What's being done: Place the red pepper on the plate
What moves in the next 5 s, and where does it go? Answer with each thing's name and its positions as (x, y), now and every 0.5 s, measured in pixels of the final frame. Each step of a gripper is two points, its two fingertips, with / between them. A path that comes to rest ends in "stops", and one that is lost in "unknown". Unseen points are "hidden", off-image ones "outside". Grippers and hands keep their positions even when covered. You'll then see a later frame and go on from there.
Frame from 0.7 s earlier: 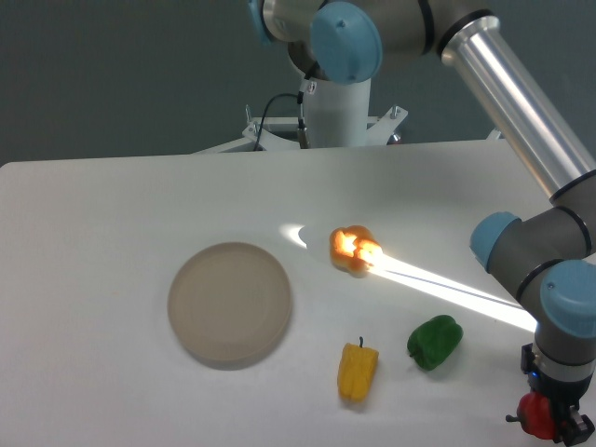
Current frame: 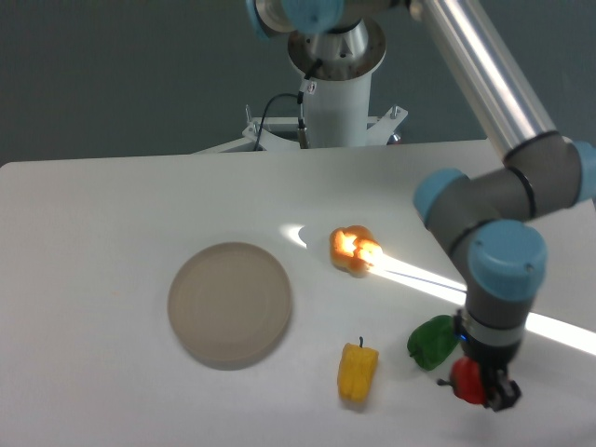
red pepper: (472, 381) (378, 343) (284, 305) (258, 293) (243, 291) (237, 299) (233, 304) stops
gripper: (501, 407)/(487, 378) (345, 333)/(335, 307) (284, 319)/(274, 295) (267, 307)/(256, 284) (253, 304)/(243, 283) (247, 312)/(237, 290) (241, 319)/(232, 298) (241, 318)/(232, 297) (238, 315)/(228, 294) (241, 320)/(225, 285) (278, 324)/(256, 284)

